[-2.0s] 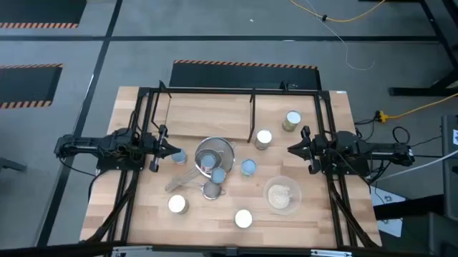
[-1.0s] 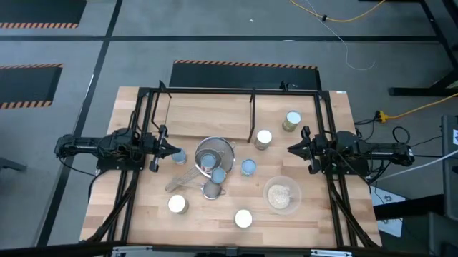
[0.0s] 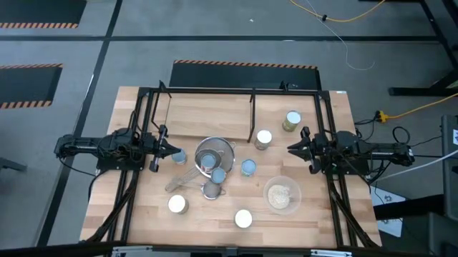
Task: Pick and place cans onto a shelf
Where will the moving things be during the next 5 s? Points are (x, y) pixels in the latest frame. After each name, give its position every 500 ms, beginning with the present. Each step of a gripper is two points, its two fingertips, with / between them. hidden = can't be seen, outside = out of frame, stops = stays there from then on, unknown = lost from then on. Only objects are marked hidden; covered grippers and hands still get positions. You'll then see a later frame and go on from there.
can with yellow-green label: (291, 121) (291, 121) (291, 121) (291, 121) (291, 121) (291, 121) hidden hidden hidden (291, 114) (286, 92)
robot's right gripper: (288, 152)/(287, 148) (293, 151)/(290, 142) (293, 136)/(293, 127) (290, 116)/(297, 111) (286, 118)/(294, 113) (284, 121)/(291, 117) (283, 123)/(290, 119) (286, 122)/(289, 120) (287, 121)/(287, 121) (288, 118)/(288, 118) (285, 94)/(285, 94)

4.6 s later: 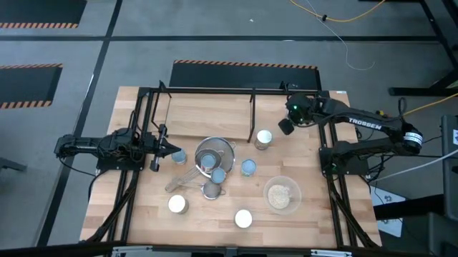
can with yellow-green label: (291, 114) (284, 86) (267, 89) (250, 92) (233, 95) (235, 99) (236, 103) stops
robot's right gripper: (288, 116)/(288, 116) (285, 88)/(285, 88) (265, 75)/(265, 75) (239, 91)/(239, 91) (235, 97)/(235, 97) (236, 102)/(236, 102) (236, 103)/(236, 103) (239, 104)/(239, 104) stops

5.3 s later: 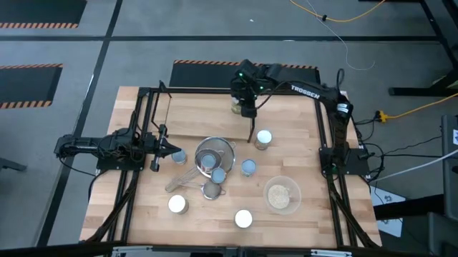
can with grey-brown label: (263, 140) (263, 140) (263, 140) (263, 140) (263, 140) (263, 140) (262, 139) (261, 139) (264, 135) (261, 116) (250, 101)
robot's right gripper: (238, 106)/(238, 101) (251, 131)/(250, 125) (269, 145)/(269, 139) (265, 148)/(265, 142) (261, 146)/(262, 140) (260, 145)/(261, 140) (259, 144)/(261, 139) (260, 142)/(260, 142) (264, 141)/(264, 141) (264, 126)/(264, 126) (256, 97)/(256, 97)

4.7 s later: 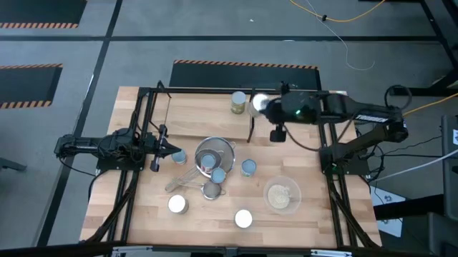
can with grey-brown label: (258, 105) (245, 99) (233, 112) (232, 120) stops
robot's left gripper: (181, 151)/(181, 151) (181, 150)/(181, 150) (181, 151)/(181, 151) (181, 151)/(181, 151) (181, 151)/(181, 151) (181, 151)/(181, 151) (181, 151)/(181, 151) (181, 151)/(181, 151) (181, 151)/(181, 151) (180, 149)/(180, 149) (172, 140)/(171, 144)
robot's right gripper: (260, 111)/(260, 111) (250, 106)/(250, 106) (235, 118)/(235, 118) (233, 128)/(233, 128) (234, 129)/(234, 129) (235, 125)/(235, 124) (234, 126)/(234, 126) (235, 127)/(234, 126) (235, 128)/(235, 125) (236, 130)/(235, 124) (253, 134)/(252, 128)

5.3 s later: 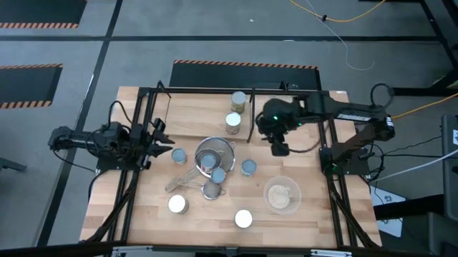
can with olive label: (178, 204) (178, 204) (178, 204) (178, 204) (178, 204) (176, 203) (172, 201) (169, 198) (172, 199) (186, 191) (210, 158)
robot's left gripper: (174, 143)/(173, 148) (196, 157)/(194, 161) (193, 187)/(194, 190) (184, 206)/(187, 209) (184, 206)/(186, 208) (181, 201)/(183, 203) (174, 199)/(177, 201) (174, 199)/(174, 199) (171, 205)/(171, 205) (189, 203)/(190, 203) (201, 161)/(201, 161)
robot's right gripper: (263, 141)/(262, 135) (272, 155)/(272, 149) (270, 162)/(270, 156) stops

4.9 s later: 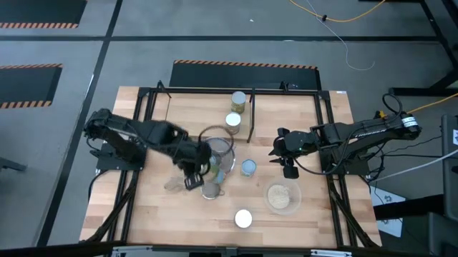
can with olive label: (209, 168) (212, 121) (210, 101) (214, 104) (215, 104) (213, 104) stops
robot's left gripper: (199, 171)/(199, 171) (203, 124)/(203, 124) (205, 103)/(205, 103) (210, 105)/(210, 105) (210, 105)/(210, 105) (208, 107)/(208, 107) (210, 104)/(210, 105) (213, 104)/(212, 107) (216, 106)/(216, 108) (195, 136)/(195, 139) (188, 173)/(187, 176)
robot's right gripper: (270, 162)/(270, 156) (270, 162)/(270, 156) (270, 162)/(269, 156) (270, 162)/(269, 156) (270, 162)/(269, 156) (270, 162)/(269, 156) (270, 162)/(269, 156) (270, 162)/(269, 156) (269, 162)/(268, 156) (260, 168)/(258, 161) (252, 195)/(250, 188)

